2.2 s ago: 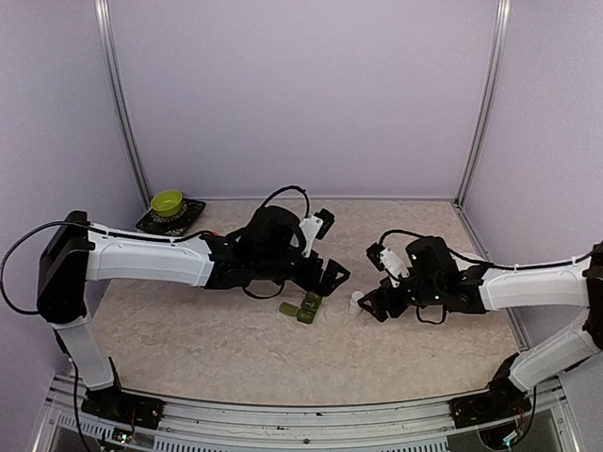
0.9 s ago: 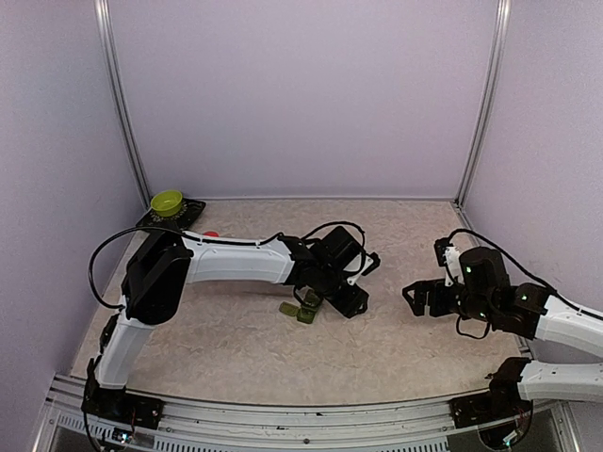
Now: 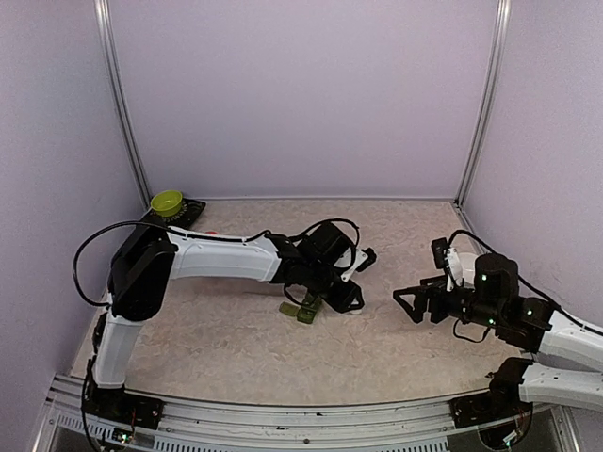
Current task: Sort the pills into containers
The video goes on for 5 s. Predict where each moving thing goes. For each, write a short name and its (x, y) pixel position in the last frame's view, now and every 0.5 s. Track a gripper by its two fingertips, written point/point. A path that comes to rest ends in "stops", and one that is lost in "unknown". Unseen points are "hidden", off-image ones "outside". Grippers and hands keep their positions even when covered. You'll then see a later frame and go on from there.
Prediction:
white pill bottle: (356, 304) (362, 303) (368, 302) (373, 305) (374, 308) (375, 309) stops
white bottle cap: hidden hidden (355, 297) (358, 300) (360, 304) (360, 305) stops
robot's left gripper: (353, 299)/(361, 306) (366, 275)/(371, 288) (369, 292)/(369, 312) (375, 294)/(375, 316) (377, 300)/(377, 321) (377, 300)/(377, 321) (377, 300)/(377, 322) (374, 290)/(373, 339) (355, 286)/(355, 333) (366, 296)/(365, 324) (367, 302)/(366, 326)
robot's right gripper: (395, 293)/(421, 283) (400, 290)/(403, 275) (397, 291)/(380, 290) (390, 305)/(363, 300) (381, 307)/(358, 303) (378, 312)/(362, 309) (378, 316)/(364, 312) (381, 320)/(367, 314) stops

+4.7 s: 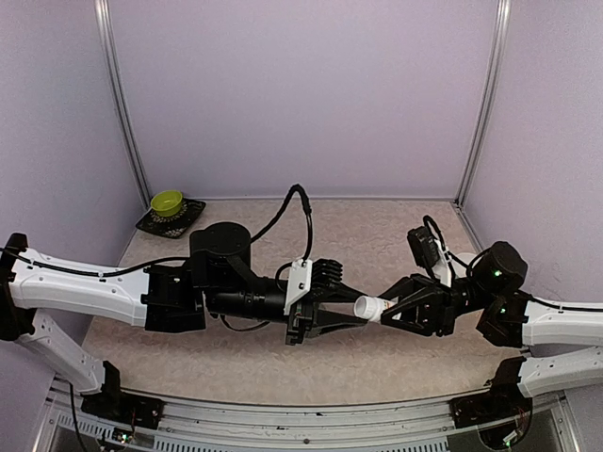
white pill bottle: (379, 311) (378, 314) (376, 322) (374, 331) (372, 340) (373, 341) (373, 340) (370, 329) (369, 317) (370, 304) (370, 284)
white bottle cap: (364, 307) (362, 310) (361, 317) (360, 325) (359, 332) (360, 334) (360, 333) (358, 323) (357, 308) (360, 293) (361, 272)
robot's left gripper: (366, 300)/(365, 321) (367, 302)/(366, 326) (369, 304)/(369, 321) (368, 315)/(366, 333) (368, 329)/(363, 346) (368, 329)/(363, 347) (368, 331)/(364, 348) (364, 322)/(363, 339) (357, 300)/(366, 346) (360, 259)/(367, 305) (373, 259)/(380, 296)
robot's right gripper: (381, 318)/(370, 310) (380, 320)/(369, 312) (378, 321)/(368, 313) (378, 332)/(360, 316) (382, 352)/(363, 338) (380, 353)/(364, 342) (375, 351)/(365, 344) (370, 340)/(364, 330) (369, 323)/(367, 312) (367, 315)/(363, 305) (367, 290)/(365, 281)

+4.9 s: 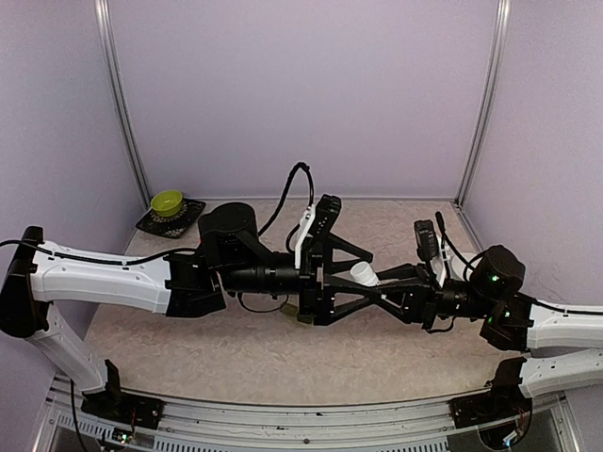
white pill bottle: (370, 283) (368, 284) (369, 286) (375, 286) (379, 287) (377, 287) (374, 294) (373, 298) (371, 300) (370, 299) (376, 288)
white bottle cap: (362, 272) (359, 272) (364, 273) (369, 272) (374, 271) (371, 272) (367, 279) (366, 283) (365, 285) (363, 283) (369, 273)
robot's left gripper: (372, 259)/(380, 296) (381, 258)/(390, 295) (383, 258)/(390, 288) (381, 258)/(387, 285) (378, 260)/(382, 277) (375, 260)/(381, 278) (373, 270)/(369, 301) (369, 270)/(359, 301) (369, 274)/(361, 300) (371, 275)/(368, 295) (376, 268)/(378, 281)
robot's right gripper: (367, 290)/(365, 281) (364, 290)/(362, 281) (368, 291)/(366, 282) (373, 290)/(372, 281) (377, 290)/(376, 281) (374, 290)/(374, 281) (374, 296)/(371, 286) (376, 304)/(369, 293) (375, 305)/(367, 295) (372, 304)/(364, 295) (375, 293)/(372, 282)

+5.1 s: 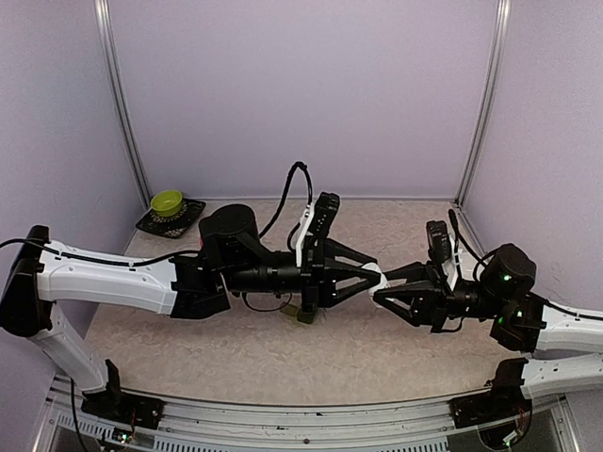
white pill bottle: (377, 287) (384, 272) (390, 265) (393, 265) (382, 285) (376, 293) stops
white bottle cap: (370, 272) (376, 259) (382, 253) (385, 253) (374, 271) (369, 278) stops
robot's left gripper: (376, 267)/(379, 279) (382, 250)/(393, 254) (385, 255)/(402, 264) (381, 250)/(401, 274) (376, 249)/(373, 292) (370, 259)/(360, 294) (370, 266)/(357, 299) (372, 275)/(363, 303) (372, 267)/(364, 297) (372, 270)/(365, 293) (371, 272)/(366, 290)
robot's right gripper: (375, 291)/(373, 280) (380, 272)/(384, 262) (385, 273)/(388, 262) (389, 275)/(390, 263) (381, 294)/(376, 282) (378, 300)/(371, 289) stops

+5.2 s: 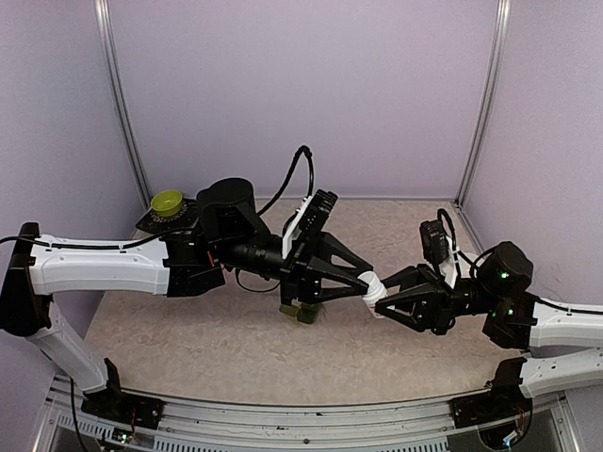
white pill bottle: (374, 297) (377, 286) (380, 284) (381, 289) (373, 299) (359, 303) (346, 306) (333, 310) (335, 314) (339, 317) (342, 319)
white bottle cap: (367, 281) (370, 272) (365, 257) (343, 244) (279, 275) hidden hidden hidden hidden (250, 304) (250, 304)
robot's left gripper: (371, 273)/(367, 288) (373, 261)/(374, 272) (366, 253)/(371, 260) (338, 233)/(347, 236) (272, 270)/(282, 272) (246, 283)/(256, 285) (245, 292)/(255, 294) (245, 300)/(257, 303) (242, 289)/(267, 294) (266, 273)/(290, 281) (274, 288)/(293, 297)
robot's right gripper: (376, 303)/(369, 291) (377, 291)/(374, 279) (376, 293)/(378, 281) (376, 298)/(381, 286) (365, 305)/(370, 292) (344, 309)/(348, 297) (325, 314)/(329, 302) (325, 316)/(329, 304) (329, 319)/(333, 307) (333, 323)/(337, 312) (337, 325)/(340, 314)

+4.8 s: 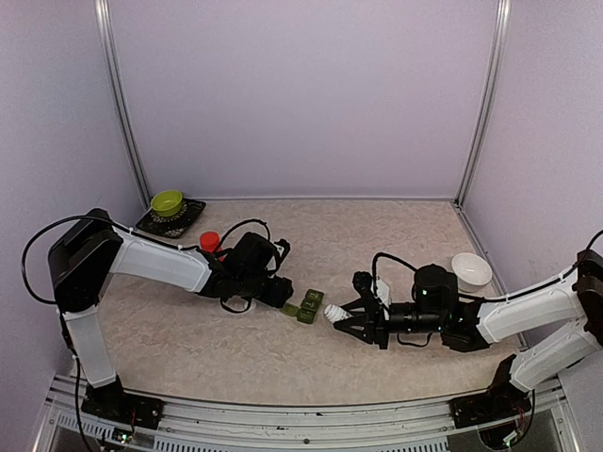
robot's left gripper: (270, 284)/(291, 293) (274, 293)/(292, 302) (279, 295)/(295, 304) (286, 305)/(302, 314) (286, 284)/(304, 292) (291, 286)/(308, 295) (292, 289)/(307, 297) stops

